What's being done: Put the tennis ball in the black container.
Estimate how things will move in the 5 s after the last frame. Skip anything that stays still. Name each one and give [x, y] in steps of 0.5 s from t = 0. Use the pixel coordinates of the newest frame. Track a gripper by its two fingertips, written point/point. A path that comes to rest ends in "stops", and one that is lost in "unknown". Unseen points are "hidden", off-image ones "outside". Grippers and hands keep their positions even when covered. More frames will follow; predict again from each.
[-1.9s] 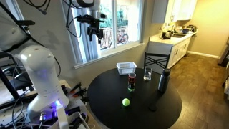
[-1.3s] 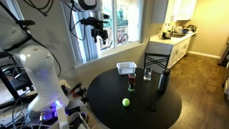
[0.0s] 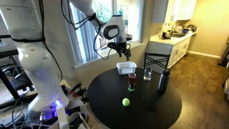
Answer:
gripper: [128, 60]/[121, 57] [127, 69]/[121, 65] [125, 72]/[119, 68] [125, 72]/[119, 68] [126, 77]/[121, 72] [127, 89]/[123, 83] [127, 94]/[123, 88] [126, 100]/[123, 93] [129, 99]/[126, 92] [130, 101]/[127, 95] [128, 102]/[124, 96]

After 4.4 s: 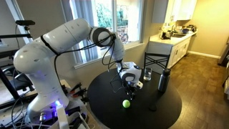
green tennis ball: [126, 104] [125, 104] [122, 106] [122, 106] [123, 101] [125, 91] [126, 81] [126, 74] [127, 71] [130, 71] [132, 72]
gripper: [131, 100]/[127, 94] [128, 102]/[124, 95] [124, 111]/[121, 104] [122, 112]/[120, 107] [124, 105]/[123, 101] [128, 92]/[125, 88] [127, 86]/[125, 82] [127, 79]/[124, 75] [129, 74]/[126, 71] [133, 74]/[129, 71] [136, 76]/[133, 73]

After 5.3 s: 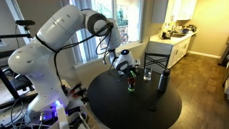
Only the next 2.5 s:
gripper: [137, 75]/[133, 73] [136, 74]/[133, 72] [137, 74]/[131, 70] [138, 72]/[132, 68] [136, 71]/[131, 66] [135, 71]/[130, 66]

